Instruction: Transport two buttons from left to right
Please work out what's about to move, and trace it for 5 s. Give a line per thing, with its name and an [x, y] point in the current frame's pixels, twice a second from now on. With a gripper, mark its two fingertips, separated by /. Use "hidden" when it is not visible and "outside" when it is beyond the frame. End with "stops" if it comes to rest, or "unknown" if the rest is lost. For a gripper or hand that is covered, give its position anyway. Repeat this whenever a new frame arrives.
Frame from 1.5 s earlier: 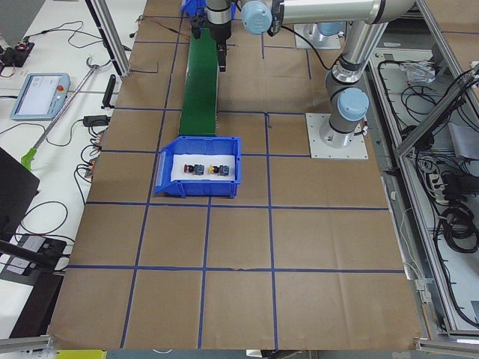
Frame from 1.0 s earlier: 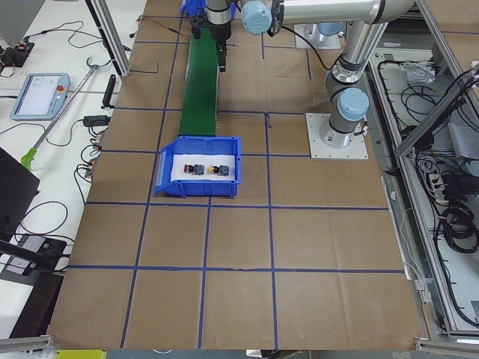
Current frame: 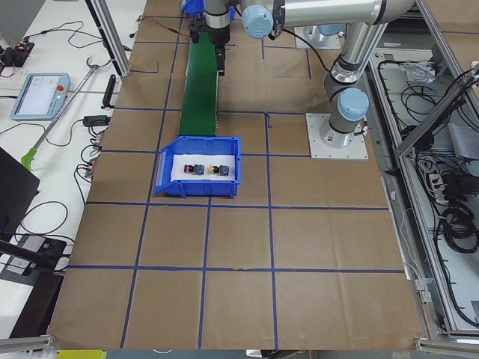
yellow push button: [219, 171] [219, 171] [219, 171] [219, 171] [219, 171] [219, 171] [219, 171] [219, 171] [217, 170] [211, 165] [205, 148]
robot's left gripper: [222, 76]/[221, 60] [219, 105]/[218, 87] [229, 148]/[228, 126] [229, 162]/[228, 142] [224, 167]/[225, 147] [220, 171]/[222, 152] [222, 179]/[224, 160] [225, 180]/[226, 163] [223, 177]/[224, 168] [215, 175]/[215, 167] [215, 159]/[215, 150]

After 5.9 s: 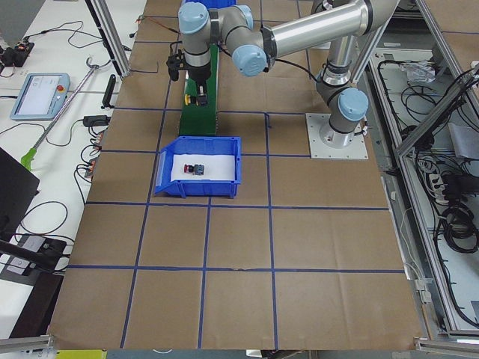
yellow push button: [195, 99] [199, 94] [198, 101] [197, 108] [197, 106] [198, 103] [198, 100] hidden hidden hidden [199, 86]
robot's left gripper: [204, 106]/[203, 98] [207, 97]/[206, 90] [204, 109]/[204, 102] [202, 113]/[202, 106] [198, 110]/[197, 95] [197, 92]/[196, 76] [191, 110]/[192, 92] [192, 147]/[194, 126] [190, 165]/[193, 145] [190, 174]/[193, 154] [194, 178]/[196, 160]

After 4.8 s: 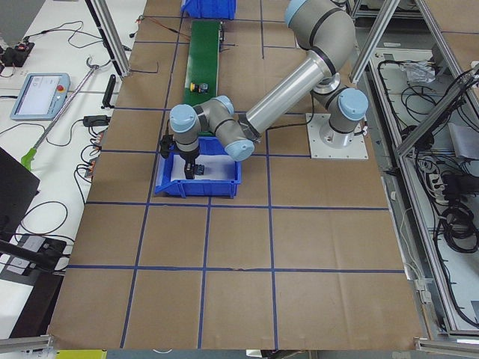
red push button: [194, 170] [192, 169] [190, 167] [188, 166] [191, 149] [193, 132] [193, 117] [194, 101] [195, 109] [195, 116] [195, 117]
robot's left gripper: [192, 177]/[194, 158] [195, 179]/[197, 161] [195, 176]/[196, 167] [190, 172]/[191, 163] [192, 154]/[193, 144] [193, 133]/[194, 125] [192, 106]/[191, 99] [196, 106]/[195, 98] [199, 114]/[198, 107] [197, 120]/[197, 113] [196, 121]/[196, 111]

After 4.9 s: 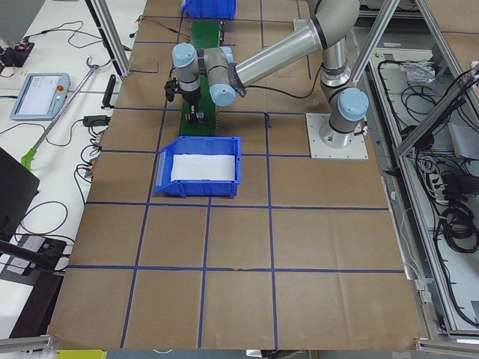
red push button: [195, 117] [195, 114] [196, 110] [196, 106] [196, 103] [197, 99] [197, 95] [197, 91] [198, 88] [198, 84] [199, 81]
robot's left gripper: [196, 120]/[196, 113] [191, 117]/[191, 101] [199, 96]/[199, 79] [219, 72]/[219, 56] stops
robot's right gripper: outside outside outside [219, 6]/outside [207, 15]/[209, 6] [198, 24]/[201, 15] [200, 32]/[203, 23] [205, 39]/[208, 30] [204, 36]/[206, 29] [202, 27]/[202, 22] outside

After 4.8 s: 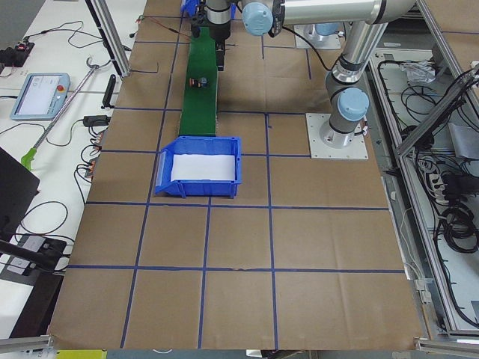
red push button: [198, 82] [199, 79] [199, 76] [199, 73] [200, 70] [200, 67] [200, 63] [201, 60] [201, 57] [201, 55] [201, 52]
robot's right gripper: [203, 12]/[203, 7] outside outside outside [221, 2]/outside [223, 3]/outside [223, 2]/outside outside outside outside outside

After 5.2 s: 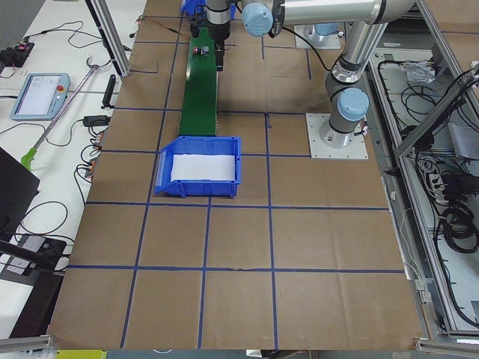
robot's right gripper: outside [207, 9]/outside [201, 20]/[204, 10] [198, 30]/[200, 21] [200, 40]/[202, 30] [202, 43]/[204, 33] [201, 32]/[202, 27] outside outside outside outside

